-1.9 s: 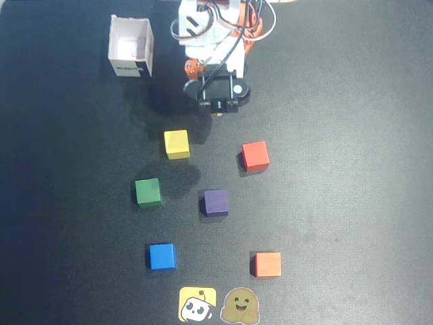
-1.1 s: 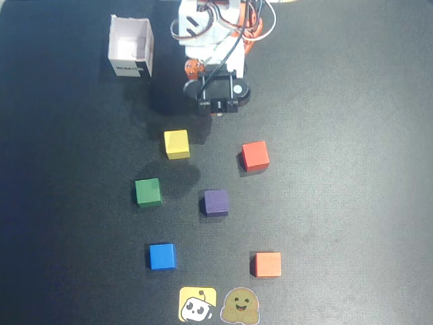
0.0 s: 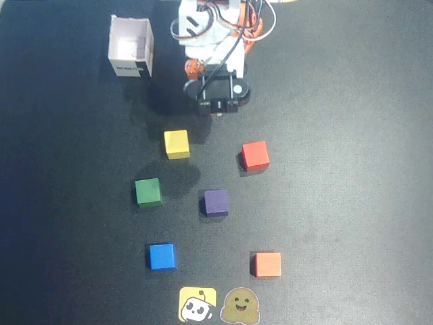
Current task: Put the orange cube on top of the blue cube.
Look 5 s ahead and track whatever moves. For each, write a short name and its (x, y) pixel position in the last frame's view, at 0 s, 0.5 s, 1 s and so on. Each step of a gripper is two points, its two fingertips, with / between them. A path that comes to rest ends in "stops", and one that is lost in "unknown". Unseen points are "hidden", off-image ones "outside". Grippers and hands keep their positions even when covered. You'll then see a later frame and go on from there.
orange cube: (268, 265) (268, 265) (268, 265) (268, 265) hidden hidden (268, 265) (268, 265) (270, 264) (268, 257) (223, 239)
gripper: (215, 111)/(215, 111) (215, 111)/(215, 111) (215, 112)/(211, 112) (223, 126)/(205, 125) (237, 170)/(219, 170) (259, 222)/(240, 223) (281, 253)/(257, 252) (281, 260)/(260, 259) (283, 266)/(267, 265) (281, 260)/(266, 259) (243, 230)/(228, 227)

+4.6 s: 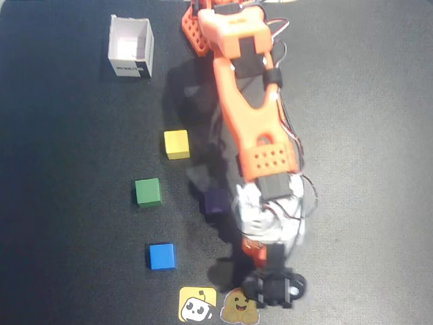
orange cube: (267, 256) (212, 234) (156, 213) (152, 225) (152, 241) (158, 246) (158, 249) stops
gripper: (277, 253)/(262, 252) (226, 225)/(211, 221) (171, 211)/(157, 205) (165, 225)/(151, 219) (164, 244)/(150, 237) (170, 250)/(155, 245) (171, 249)/(156, 245) (171, 249)/(156, 245) (171, 254)/(151, 248) (171, 259)/(148, 252) (174, 257)/(149, 250)

